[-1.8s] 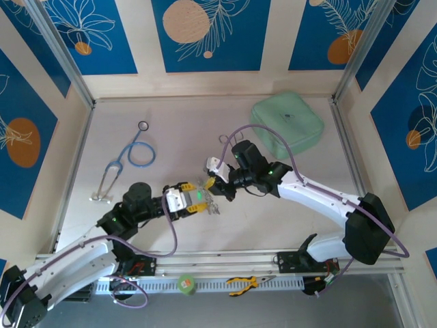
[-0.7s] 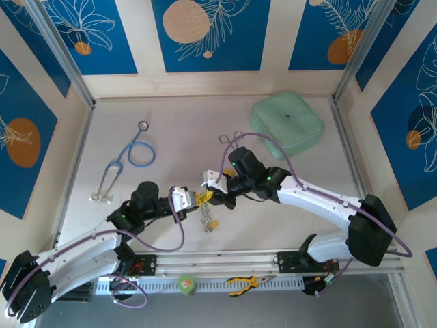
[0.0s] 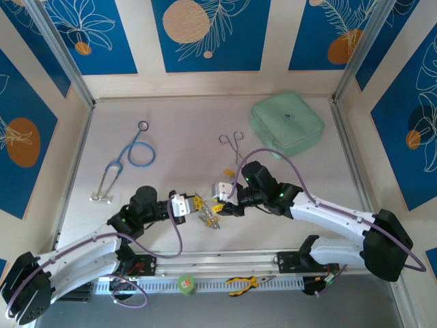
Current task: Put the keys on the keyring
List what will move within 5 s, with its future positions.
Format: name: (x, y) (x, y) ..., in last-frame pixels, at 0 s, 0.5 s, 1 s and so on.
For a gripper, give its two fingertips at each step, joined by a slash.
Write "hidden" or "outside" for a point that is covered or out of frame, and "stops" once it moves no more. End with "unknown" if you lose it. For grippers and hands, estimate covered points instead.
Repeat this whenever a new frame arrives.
large metal keyring: (206, 212) (198, 192) (193, 184) (195, 188) (193, 205) (195, 206) stops
key with yellow tag: (214, 221) (201, 208) hidden hidden (199, 205) (197, 206) (194, 208) (191, 209) stops
key with green tag: hidden hidden hidden (185, 210) (181, 227) (185, 218) (185, 219) (184, 223) (183, 227) stops
key with green tag: hidden hidden hidden (193, 195) (193, 212) (192, 212) (192, 211) (192, 212) (192, 212) (195, 211) (197, 211)
robot's left gripper: (202, 201)/(202, 201) (192, 179)/(192, 179) (189, 171)/(189, 171) (192, 178)/(192, 178) (191, 199)/(191, 199) (195, 198)/(195, 198) (195, 199)/(195, 199) (196, 199)/(196, 199) (195, 198)/(195, 198) (172, 166)/(185, 163) (186, 182)/(189, 190)
robot's right gripper: (213, 207)/(213, 200) (213, 198)/(214, 191) (194, 205)/(195, 200) (202, 194)/(204, 187) (208, 198)/(208, 196) (201, 200)/(201, 197) (198, 199)/(199, 194) (198, 200)/(199, 195) (196, 198)/(196, 197) (199, 196)/(199, 196) (200, 195)/(200, 195)

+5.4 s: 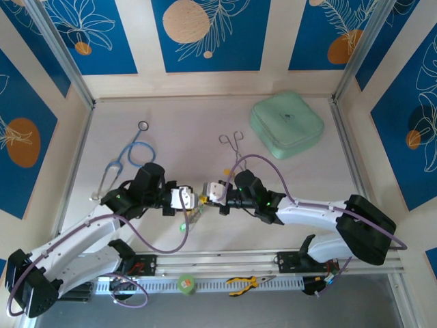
large metal keyring: (196, 208) (199, 208) (201, 208) (201, 206) (202, 205) (203, 206) stops
key with yellow tag: (189, 212) (190, 213) (192, 213) (194, 211) (195, 210) (196, 210) stops
key with green tag: (184, 226) (187, 227) (190, 226) (193, 224) (198, 229) (200, 233) (201, 232) (203, 227) (204, 227) (208, 230) (212, 228)
key with green tag: (199, 210) (203, 210) (205, 210) (205, 211) (205, 211) (206, 212) (206, 212) (206, 208) (206, 209) (210, 209) (209, 209)
robot's left gripper: (194, 195)/(194, 203) (196, 196)/(196, 197) (199, 198)/(199, 198) (199, 196)/(199, 196) (198, 198)/(198, 198) (200, 197)/(200, 197) (201, 198)/(201, 198) (196, 191)/(198, 198) (200, 193)/(202, 200) (203, 198)/(203, 198) (205, 197)/(205, 197)
robot's right gripper: (201, 196)/(201, 196) (201, 198)/(201, 197) (208, 194)/(209, 188) (210, 200)/(210, 197) (207, 199)/(207, 194) (205, 201)/(206, 195) (204, 199)/(204, 198) (205, 194)/(205, 194) (205, 198)/(205, 198) (216, 192)/(217, 186) (209, 199)/(209, 193)

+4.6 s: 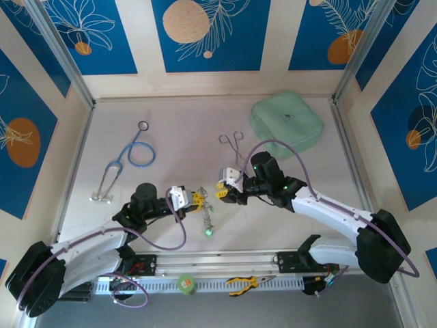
large metal keyring: (206, 207) (206, 204) (206, 206) (206, 207) (206, 206) (204, 206) (203, 204) (203, 208) (210, 215) stops
key with yellow tag: (198, 208) (199, 209) (200, 210) (200, 209) (199, 209) (199, 210) (197, 210) (198, 211) (204, 213) (207, 213) (208, 213)
key with green tag: (211, 209) (209, 208) (209, 211) (208, 212) (208, 210) (208, 207) (209, 204) (208, 208) (212, 226) (217, 228) (221, 230)
robot's left gripper: (203, 199)/(203, 199) (205, 197)/(205, 197) (204, 194)/(206, 201) (200, 193)/(202, 199) (202, 198)/(202, 199) (202, 197)/(202, 197) (199, 196)/(199, 196) (199, 201)/(199, 201) (198, 215)/(198, 215) stops
robot's right gripper: (216, 194)/(217, 188) (208, 199)/(208, 193) (208, 196)/(208, 196) (208, 197)/(208, 197) (206, 198)/(206, 198) (216, 202)/(216, 196) (212, 199)/(213, 194) (213, 198)/(213, 192) (214, 198)/(215, 193) (208, 200)/(211, 197) (202, 204)/(207, 205)

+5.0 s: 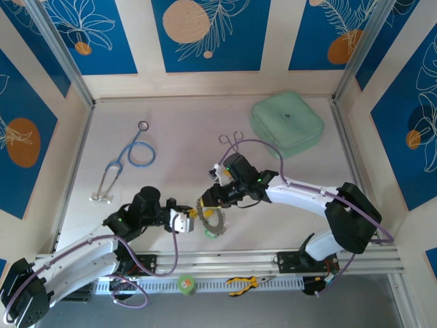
large metal keyring: (211, 215) (211, 216) (211, 216) (211, 216) (211, 216) (203, 214) (201, 216) (203, 218) (202, 216) (201, 214) (191, 191)
key with yellow tag: (208, 213) (208, 213) (209, 213) (210, 214) (211, 214) (206, 210) (203, 210) (198, 213) (197, 214) (198, 214) (194, 202)
key with green tag: (212, 234) (211, 234) (211, 234) (208, 233) (206, 232) (194, 232) (191, 235) (190, 236) (193, 237) (197, 238) (195, 215)
key with green tag: (221, 230) (220, 230) (219, 230) (217, 231) (215, 232) (201, 230) (200, 226) (202, 227) (204, 227) (206, 225) (195, 193)
robot's left gripper: (197, 214)/(197, 214) (197, 213)/(197, 213) (197, 213)/(197, 213) (196, 213)/(196, 213) (189, 201)/(191, 215) (191, 200)/(194, 208) (195, 201)/(197, 208) (199, 208)/(199, 208) (199, 208)/(199, 208) (199, 206)/(199, 206) (188, 176)/(188, 176)
robot's right gripper: (202, 205)/(207, 205) (198, 207)/(202, 208) (199, 208)/(201, 208) (200, 208)/(200, 208) (202, 206)/(202, 206) (202, 204)/(202, 204) (204, 207)/(204, 207) (204, 208)/(204, 208) (216, 217)/(217, 209) (206, 212)/(207, 204) (215, 200)/(217, 193)

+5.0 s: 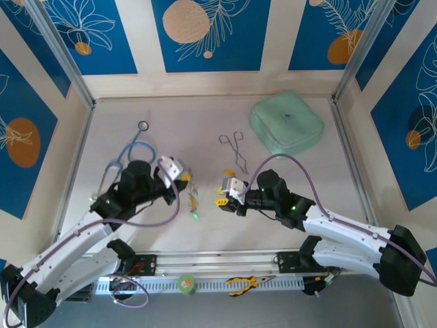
large metal keyring: (191, 191) (186, 192) (188, 197) (193, 204) (196, 206) (195, 205) (195, 205) (199, 206) (204, 208) stops
key with yellow tag: (194, 202) (188, 205) (183, 210) (188, 217) (197, 223) (199, 224) (200, 225) (204, 227) (207, 228) (209, 230) (211, 233)
key with green tag: (195, 215) hidden hidden hidden hidden hidden hidden (203, 195) (203, 195) (203, 197) hidden
robot's left gripper: (189, 177)/(189, 177) (180, 169)/(180, 169) (183, 184)/(183, 184) (193, 194)/(193, 194) (194, 195)/(194, 195) (194, 196)/(194, 196) (194, 195)/(194, 195) (181, 173)/(195, 163) (184, 179)/(189, 192) (199, 194)/(199, 206) (202, 197)/(201, 201)
robot's right gripper: (215, 200)/(217, 193) (208, 214)/(208, 208) (196, 215)/(196, 210) (207, 212)/(208, 208) (202, 204)/(204, 199) (198, 200)/(200, 194) (197, 195)/(197, 195) (202, 194)/(202, 194) (207, 197)/(207, 196) (207, 199)/(207, 199) (204, 201)/(204, 200)

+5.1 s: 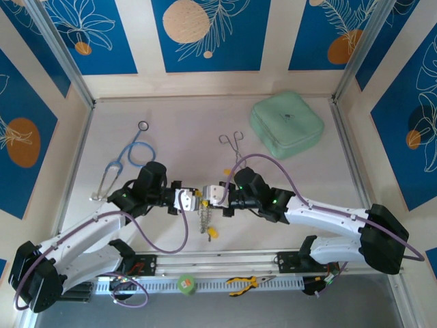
robot's right gripper: (204, 200)/(204, 200) (204, 200)/(205, 194) (208, 200)/(209, 194) (209, 202)/(209, 196) (207, 199)/(208, 198) (213, 203)/(214, 194) (212, 210)/(212, 200) (211, 206)/(211, 200) (212, 204)/(212, 201) stops

